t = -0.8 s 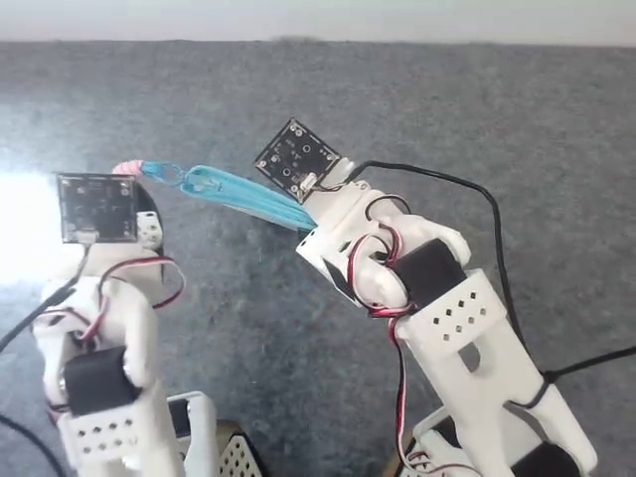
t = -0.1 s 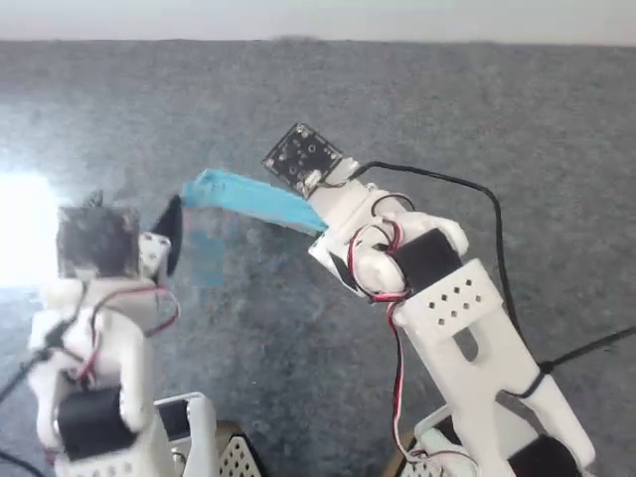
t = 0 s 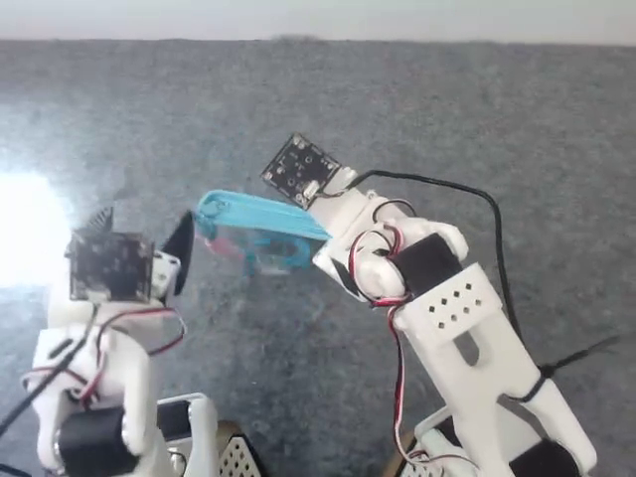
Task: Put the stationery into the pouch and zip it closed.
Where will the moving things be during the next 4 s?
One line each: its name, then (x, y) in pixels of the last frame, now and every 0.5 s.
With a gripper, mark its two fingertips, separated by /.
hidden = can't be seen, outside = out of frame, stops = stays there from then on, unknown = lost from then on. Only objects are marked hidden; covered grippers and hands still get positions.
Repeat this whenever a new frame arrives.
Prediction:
clear pouch with blue trim: (275, 222) (298, 292) (312, 335) stops
left gripper: (112, 207)/(190, 210) (127, 212)/(204, 220) (143, 218)/(218, 227) (159, 229)/(229, 236) (171, 247)/(236, 254) (183, 264)/(243, 273) (195, 282)/(250, 292) (200, 289)/(252, 299) (200, 289)/(252, 299)
right gripper: (320, 229)/(336, 210) (391, 209)/(444, 176) (427, 212)/(497, 176) (421, 253)/(473, 232) (432, 284)/(466, 274) (447, 291)/(473, 283) (463, 297)/(480, 292) (469, 300)/(483, 296) (469, 300)/(483, 296)

